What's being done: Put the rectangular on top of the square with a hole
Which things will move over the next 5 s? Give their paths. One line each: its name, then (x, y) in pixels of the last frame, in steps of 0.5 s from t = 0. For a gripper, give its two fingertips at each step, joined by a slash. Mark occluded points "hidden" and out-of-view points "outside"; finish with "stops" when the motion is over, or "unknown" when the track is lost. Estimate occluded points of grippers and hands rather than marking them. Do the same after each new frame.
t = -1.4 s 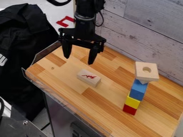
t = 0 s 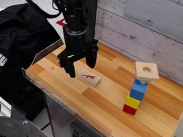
rectangular wooden block with red marking: (89, 78) (89, 78) (89, 78) (89, 78) (89, 78) (89, 78) (88, 76) (94, 63) (107, 45) (121, 32) (138, 43)
black robot gripper: (73, 77)/(92, 68) (76, 77)/(95, 68) (81, 77)/(97, 68) (80, 77)/(95, 68) (83, 82)/(96, 72) (84, 83)/(96, 74) (84, 81)/(94, 74) (88, 68)/(102, 62) (99, 51)/(117, 46) (110, 39)/(133, 36) (126, 49)/(149, 48)

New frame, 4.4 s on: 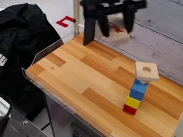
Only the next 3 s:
rectangular wooden block with red marking: (117, 30) (136, 41) (149, 51) (150, 57) (149, 63) (148, 66) (148, 66)
black robot gripper: (107, 36)/(129, 33) (124, 47)/(146, 46) (138, 55)/(160, 57) (139, 61)/(160, 63) (139, 65)/(159, 69) (138, 68)/(158, 72) (138, 68)/(158, 72)

